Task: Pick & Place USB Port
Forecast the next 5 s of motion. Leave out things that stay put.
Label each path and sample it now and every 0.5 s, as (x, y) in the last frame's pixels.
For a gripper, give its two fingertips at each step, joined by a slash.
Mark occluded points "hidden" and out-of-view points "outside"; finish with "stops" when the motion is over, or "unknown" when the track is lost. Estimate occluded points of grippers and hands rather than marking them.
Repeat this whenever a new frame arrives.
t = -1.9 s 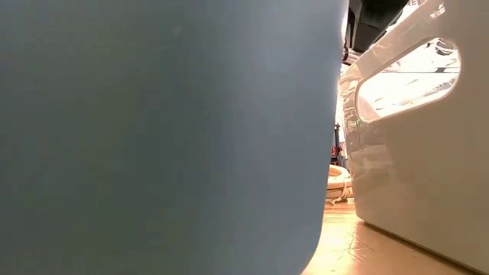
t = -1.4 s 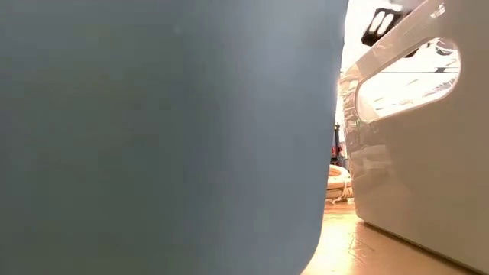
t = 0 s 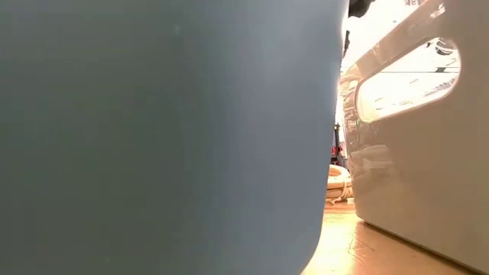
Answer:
black robot gripper: (290, 145)/(321, 145) (274, 161)/(306, 161) (273, 170)/(300, 170) (275, 172)/(297, 172) (275, 172)/(294, 172) (275, 170)/(294, 170) (280, 167)/(300, 167) (286, 165)/(308, 165) (299, 170)/(322, 170) (299, 172)/(322, 172) (280, 166)/(306, 166)

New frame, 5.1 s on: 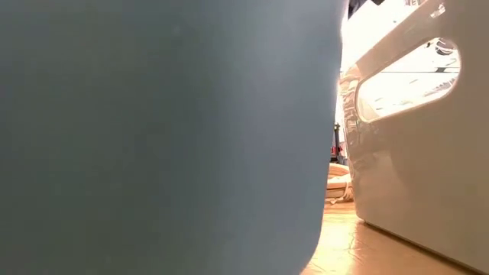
black robot gripper: (275, 164)/(302, 164) (264, 160)/(290, 160) (268, 165)/(295, 165) (271, 168)/(298, 168) (271, 168)/(298, 168) (276, 168)/(302, 168) (285, 167)/(308, 167) (274, 158)/(299, 158) (267, 149)/(294, 149) stops

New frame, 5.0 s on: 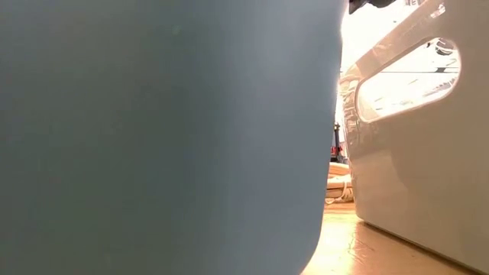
black robot gripper: (267, 149)/(294, 149) (275, 137)/(302, 137) (358, 127)/(387, 127) (428, 126)/(458, 126) (429, 131)/(459, 131) (446, 142)/(474, 142) (405, 153)/(436, 153) (348, 164)/(385, 162) (303, 173)/(342, 170) (308, 178)/(331, 175) (279, 131)/(298, 130)

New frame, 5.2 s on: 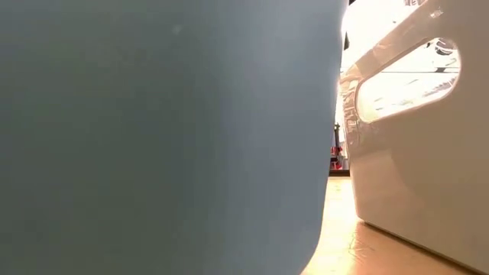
black robot gripper: (264, 107)/(283, 107) (250, 96)/(269, 96) (244, 92)/(264, 92) (244, 98)/(267, 98) (243, 106)/(271, 106) (237, 103)/(267, 103) (231, 100)/(264, 100) outside outside outside outside

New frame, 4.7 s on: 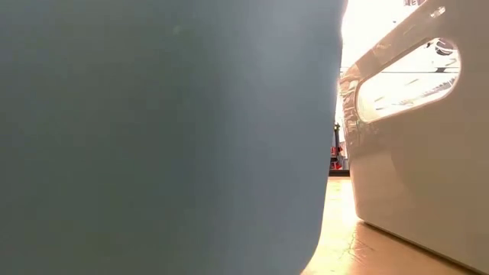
blue plastic bin: (165, 131) (166, 133) (166, 134) (159, 134) (148, 134) (148, 134) (148, 134) (150, 134) stops

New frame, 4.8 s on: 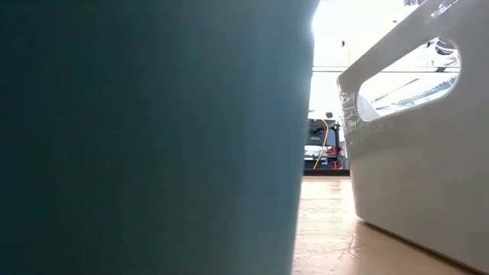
blue plastic bin: (153, 134) (153, 134) (143, 133) (132, 130) (128, 130) (124, 129) (120, 128) (126, 129) (125, 127) (112, 119) (108, 116)

